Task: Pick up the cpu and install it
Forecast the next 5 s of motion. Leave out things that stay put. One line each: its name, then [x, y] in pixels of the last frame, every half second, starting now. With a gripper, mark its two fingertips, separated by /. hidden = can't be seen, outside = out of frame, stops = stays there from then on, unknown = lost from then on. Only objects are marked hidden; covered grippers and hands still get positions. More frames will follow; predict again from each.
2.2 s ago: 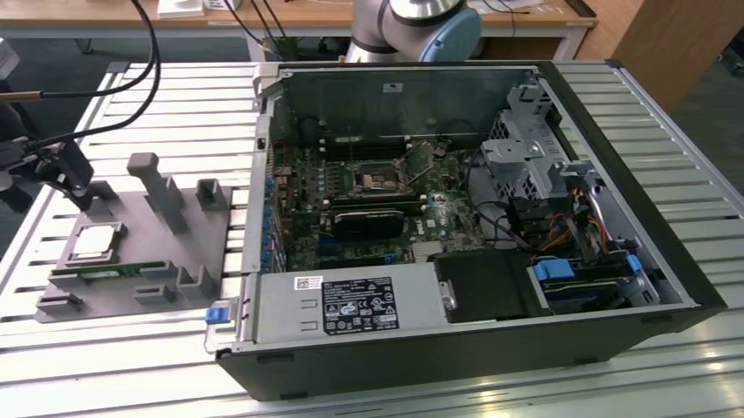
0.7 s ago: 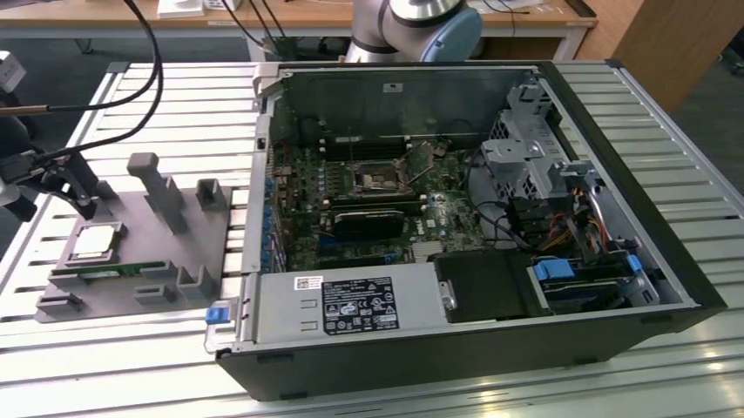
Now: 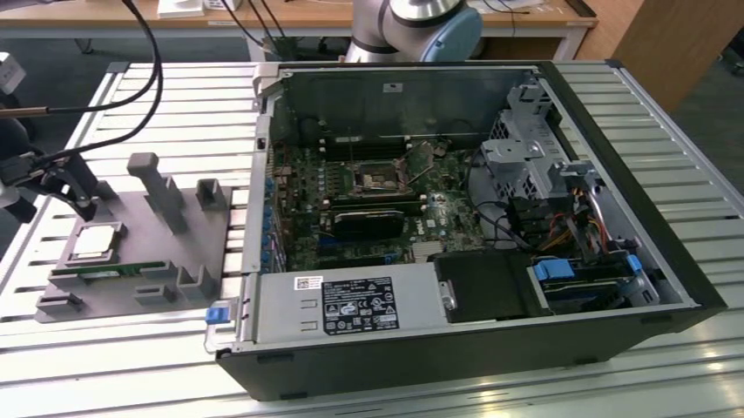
gripper: [92, 221]/[38, 223] [95, 222]/[40, 224] [98, 224]/[44, 226] [101, 225]/[47, 228] [103, 227]/[49, 230] [105, 229]/[51, 231] [107, 230]/[54, 233] [108, 232]/[56, 235] [112, 236]/[60, 238] [115, 238]/[64, 241] [117, 240]/[66, 243]

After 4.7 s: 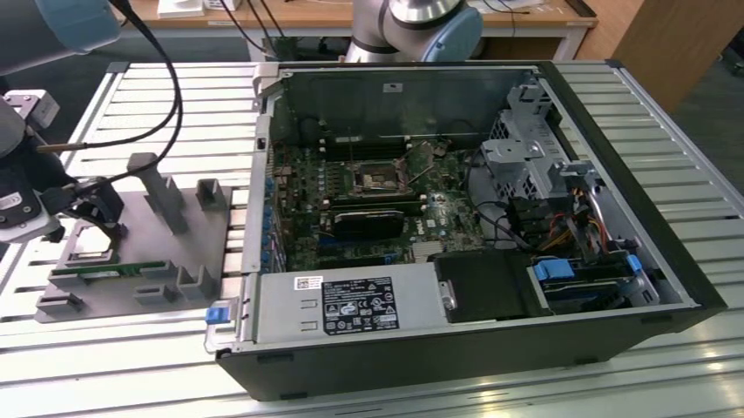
gripper: [116, 239]/[65, 242] [117, 240]/[66, 243] [119, 242]/[69, 246] [121, 245]/[71, 248] [118, 246]/[74, 250] stops

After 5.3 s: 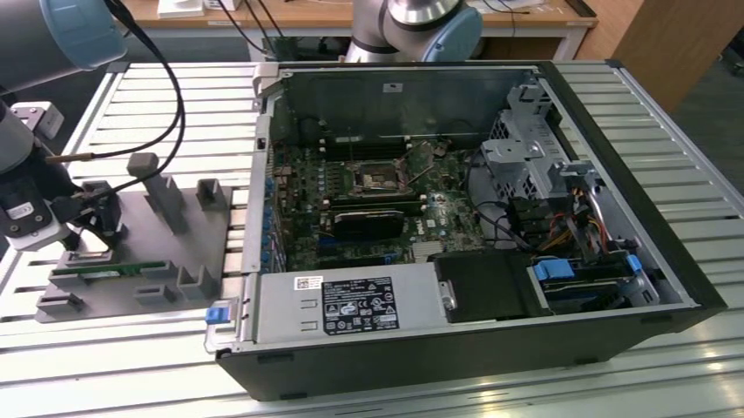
silver square CPU: [93, 240] [90, 238] [87, 235] [84, 233] [82, 229] [79, 227] [78, 225] [76, 222] [74, 220] stops
gripper: [114, 247]/[81, 250] [114, 247]/[81, 249] [111, 244]/[77, 246] [108, 240]/[73, 242] [105, 237]/[71, 240] [103, 234]/[69, 236] [102, 232]/[66, 234] [100, 230]/[65, 232] [98, 228]/[63, 230] [97, 226]/[61, 228] [95, 224]/[58, 226]

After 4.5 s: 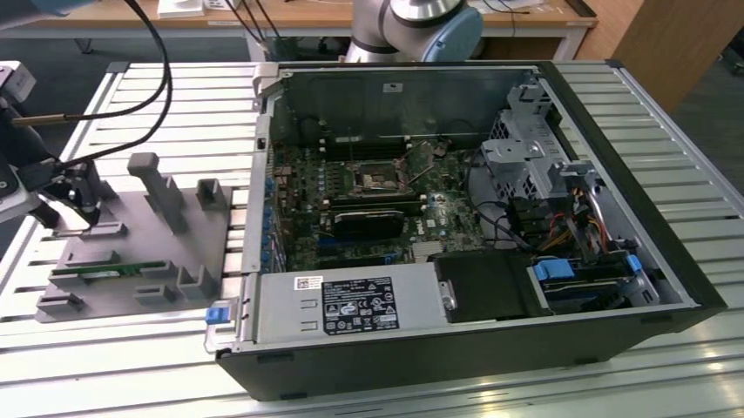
silver square CPU: [72, 218] [70, 216] [69, 214] [67, 212] [65, 211] [63, 208] [62, 207] [60, 205] [59, 203] stops
gripper: [97, 226]/[61, 228] [95, 224]/[58, 226] [93, 221]/[56, 224] [92, 220]/[55, 222] [90, 218]/[54, 220] [89, 216]/[52, 219] [88, 215]/[51, 217] [87, 213]/[50, 215] [86, 211]/[48, 213] stops

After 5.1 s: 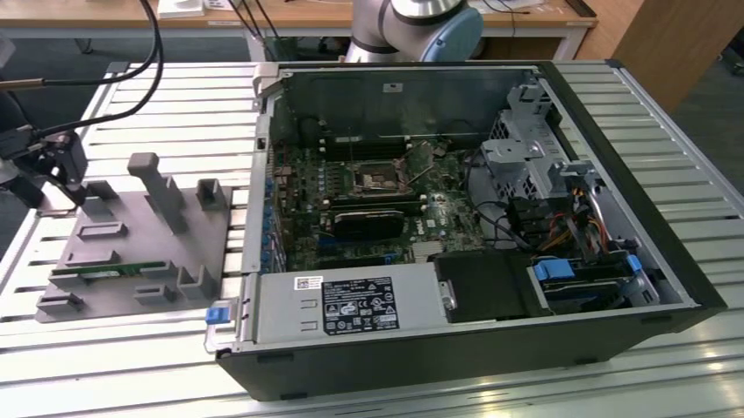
silver square CPU: [57, 199] [55, 196] [54, 194] [52, 192] [50, 189] [48, 186] [44, 181] [40, 175] [36, 170] [32, 164] [29, 159]
gripper: [83, 206]/[45, 209] [82, 204]/[44, 206] [81, 202]/[42, 204] [79, 200]/[41, 202] [78, 198]/[40, 200] [76, 195]/[37, 197] [73, 190]/[34, 193] [69, 184]/[29, 186] [64, 178]/[24, 180] [61, 173]/[20, 175] [58, 168]/[16, 170]

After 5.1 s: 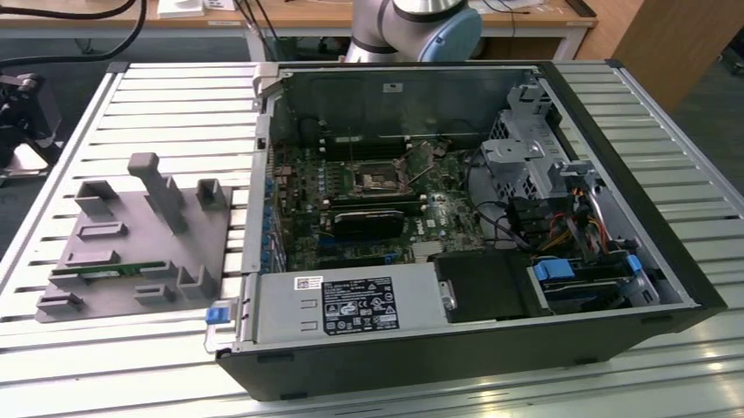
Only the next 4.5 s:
silver square CPU: [28, 158] [24, 153] [21, 148] [17, 143] [13, 138] [9, 132] [5, 127] [2, 121] [0, 114] [0, 108]
gripper: [57, 167]/[16, 169] [54, 163]/[12, 165] [51, 158]/[9, 160] [48, 153]/[5, 155] [45, 148]/[1, 150] [41, 143]/outside [37, 137]/outside [33, 131]/outside [29, 124]/outside [24, 117]/outside

